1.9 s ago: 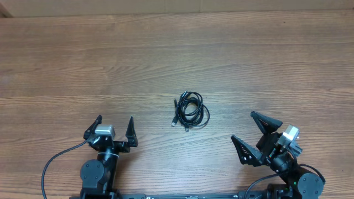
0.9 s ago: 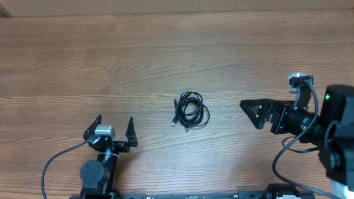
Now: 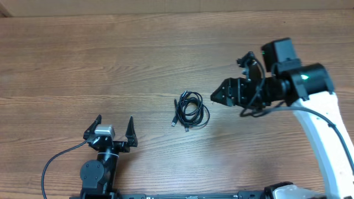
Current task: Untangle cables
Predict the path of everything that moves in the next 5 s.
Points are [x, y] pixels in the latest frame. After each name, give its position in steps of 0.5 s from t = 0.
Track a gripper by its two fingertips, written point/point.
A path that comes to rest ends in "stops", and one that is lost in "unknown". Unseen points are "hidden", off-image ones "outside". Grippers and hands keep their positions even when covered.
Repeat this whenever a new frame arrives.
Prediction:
long black cable: [190, 109] [190, 109] [190, 109] [190, 109] [190, 109] [190, 109] [187, 103] [184, 98] [187, 91] [193, 82] [198, 80]
black USB cable with large plugs: [188, 111] [188, 111] [188, 111] [188, 111] [188, 111] [188, 110] [185, 105] [182, 100] [184, 98] [191, 97] [194, 95]
thin black cable: [193, 112] [193, 112] [193, 112] [193, 112] [193, 112] [192, 111] [188, 107] [184, 102] [185, 102] [189, 105] [191, 103]
robot's left gripper: [101, 116]/[131, 117] [130, 116]/[152, 127] [136, 130]/[157, 137] [137, 130]/[157, 137] [137, 130]/[157, 137] [137, 130]/[157, 137] [137, 130]/[157, 137] [137, 133]/[157, 139] [138, 136]/[157, 140] stops
robot's right gripper: [213, 98]/[231, 101] [199, 98]/[217, 103] [198, 93]/[207, 95] [199, 99]/[205, 101] [200, 99]/[203, 100] [202, 104]/[202, 104] [188, 84]/[188, 84] [181, 71]/[181, 71] [180, 39]/[180, 39] [194, 39]/[194, 39] [204, 44]/[204, 44]

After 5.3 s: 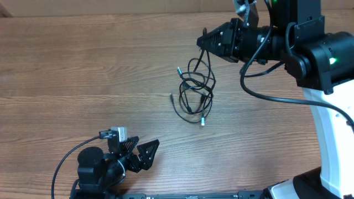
long black cable: [200, 81] [196, 75] [192, 70] [193, 77] [193, 80] [183, 65] [181, 65] [182, 55] [188, 60] [185, 60] [188, 61]
black USB cable with large plugs: [195, 93] [193, 96] [189, 93] [185, 91] [182, 89] [181, 88] [178, 93] [178, 88] stops
thin black cable: [192, 102] [191, 101] [187, 99] [183, 97] [181, 93] [183, 93] [186, 92] [180, 84] stops
robot's left gripper: [138, 138]/[157, 141] [138, 140]/[157, 142] [138, 140]/[157, 142] [138, 140]/[157, 142] [138, 140]/[157, 142] [138, 140]/[157, 142] [135, 139]/[155, 140] [141, 146]/[158, 144] [150, 137]/[164, 144] [144, 110]/[162, 118] [162, 59]/[173, 73]
robot's right gripper: [201, 43]/[201, 43] [187, 33]/[187, 33] [192, 42]/[192, 42] [193, 27]/[193, 27] [178, 48]/[178, 48] [199, 0]/[199, 0] [197, 35]/[197, 35] outside outside [191, 7]/[191, 7] [192, 5]/[192, 5]

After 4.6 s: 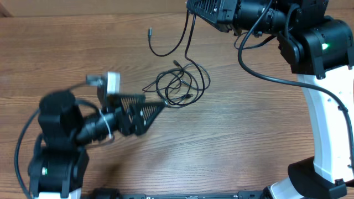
long black cable: [181, 58] [189, 62] [187, 61] [191, 62] [192, 63] [182, 62] [172, 56] [156, 30] [147, 28] [138, 33] [130, 37]
robot's left gripper: [145, 98]/[163, 105] [172, 60]/[182, 73] [185, 48]/[194, 60] [191, 59]/[191, 59] [188, 39]/[188, 39] outside outside outside outside outside outside
robot's right gripper: [191, 7]/[191, 7] [193, 5]/[193, 5] [193, 7]/[193, 7] [198, 4]/[198, 4] outside/[259, 14] [269, 13]/[285, 42] [257, 30]/[280, 53] [248, 40]/[272, 60] [247, 41]/[271, 61] [232, 46]/[258, 63] [230, 46]/[257, 61]

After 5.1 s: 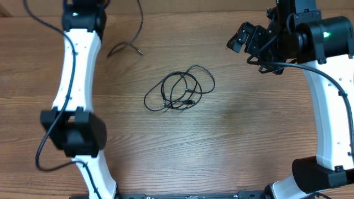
long black cable: [128, 38] [104, 42] [80, 46] [72, 46] [72, 46] [73, 46] [65, 38] stops
robot's left gripper: outside outside [15, 28]/[43, 18] [60, 56]/[84, 44] [78, 67]/[97, 55] [87, 63]/[91, 60] [65, 43]/[65, 43] [69, 53]/[79, 38] [57, 48]/[74, 33] [139, 70]/[159, 62] [180, 84]/[199, 88]
robot's right gripper: [230, 46]/[257, 61] [228, 61]/[254, 75] [227, 62]/[253, 76] [227, 61]/[253, 75] [227, 61]/[253, 76] [227, 61]/[253, 76] [227, 63]/[254, 78] [227, 64]/[254, 78] [233, 67]/[261, 81] [233, 82]/[260, 95] [259, 84]/[285, 102]

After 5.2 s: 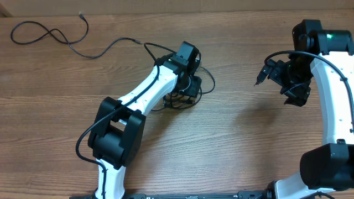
black USB cable with large plugs: [180, 91] [181, 88] [204, 74] [221, 61] [212, 54] [203, 48] [199, 47] [192, 47] [187, 54] [186, 51] [171, 45]
thin black cable: [180, 88] [181, 89] [198, 89] [210, 88] [204, 84] [198, 81] [195, 77] [193, 75] [194, 88] [194, 95] [195, 105]
robot's left gripper: [185, 89]/[196, 91] [195, 82]/[195, 82] [229, 33]/[229, 33] [254, 12]/[254, 12] outside outside outside outside outside outside outside
robot's right gripper: [259, 84]/[285, 101] [258, 82]/[284, 99] [243, 78]/[268, 94] [225, 61]/[245, 77] [224, 68]/[246, 83] [198, 81]/[217, 85] [209, 62]/[233, 69] [260, 50]/[282, 68] [208, 79]/[230, 86] [204, 102]/[215, 105] [223, 105]/[226, 107]

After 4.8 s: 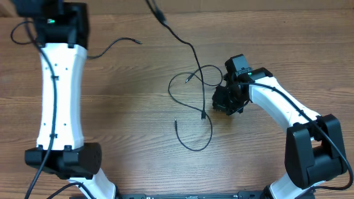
black USB cable with large plugs: [184, 45] [152, 45] [163, 53] [181, 61] [192, 66] [195, 69] [196, 78] [202, 74] [209, 70] [214, 69] [208, 71]
robot's left gripper: outside outside outside [193, 5]/[193, 5] [210, 15]/[210, 15] [206, 15]/[206, 14] [180, 36]/[187, 28] [191, 29]/[199, 24] [204, 29]/[215, 29] [209, 33]/[218, 35] [214, 34]/[219, 37]
robot's right gripper: [216, 108]/[216, 108] [220, 94]/[235, 101] [210, 63]/[234, 63] [192, 59]/[211, 54] [192, 49]/[204, 47] [198, 53]/[198, 53] [195, 41]/[195, 41] [216, 27]/[216, 27] [216, 23]/[216, 23] [226, 19]/[226, 19] [217, 22]/[217, 22]

